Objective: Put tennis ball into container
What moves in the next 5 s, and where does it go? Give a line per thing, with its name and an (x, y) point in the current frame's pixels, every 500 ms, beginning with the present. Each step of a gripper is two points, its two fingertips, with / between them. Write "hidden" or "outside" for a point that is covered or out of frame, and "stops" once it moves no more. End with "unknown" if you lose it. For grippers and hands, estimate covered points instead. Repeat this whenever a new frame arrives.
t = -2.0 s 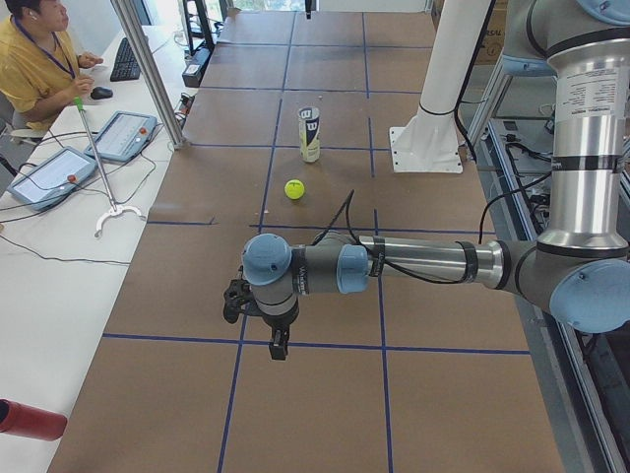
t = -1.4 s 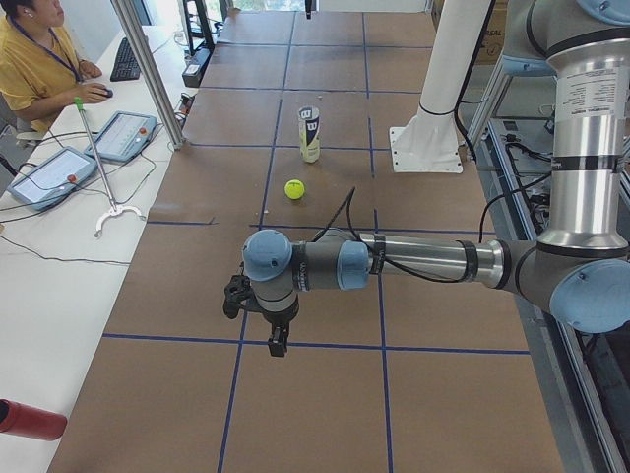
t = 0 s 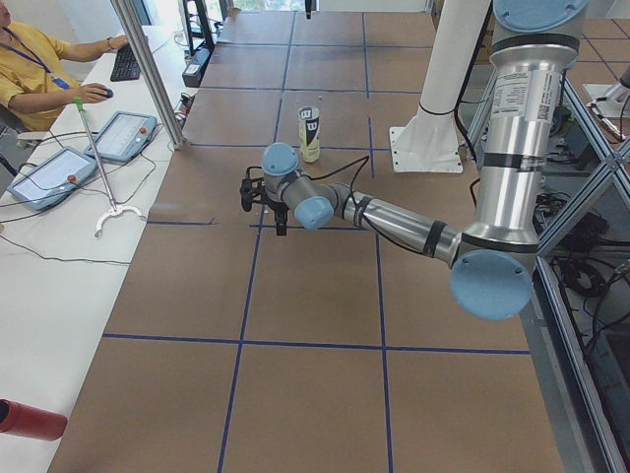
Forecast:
yellow tennis ball: hidden hidden hidden (294, 189) (294, 189) (294, 189) (296, 158) (298, 123) (301, 102) (304, 102) (308, 103)
robot's left gripper: (282, 231)/(281, 205) (286, 199)/(282, 177) (295, 190)/(291, 172) (298, 196)/(294, 178) (300, 199)/(296, 182) (299, 199)/(296, 183) (292, 184)/(290, 172) (294, 138)/(289, 123) (311, 107)/(305, 93) (316, 108)/(309, 95) (316, 111)/(309, 98)

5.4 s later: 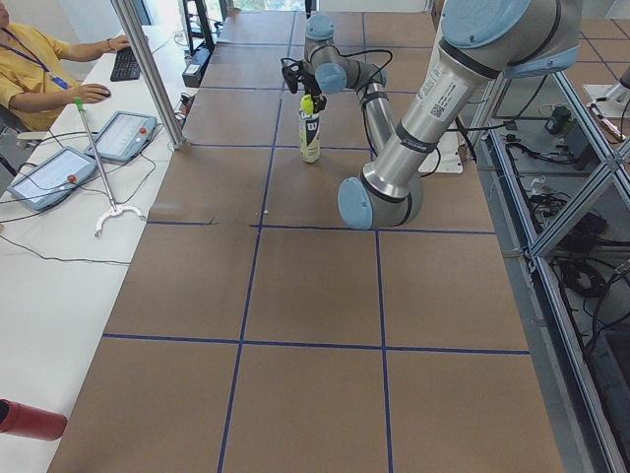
yellow tennis ball: (310, 103) (309, 112) (309, 117) stops
robot's left gripper: (316, 113)/(308, 99) (317, 114)/(307, 95) (300, 128)/(294, 107) (269, 210)/(274, 187) (254, 343)/(265, 309) (270, 355)/(276, 319) (270, 352)/(276, 315) stops

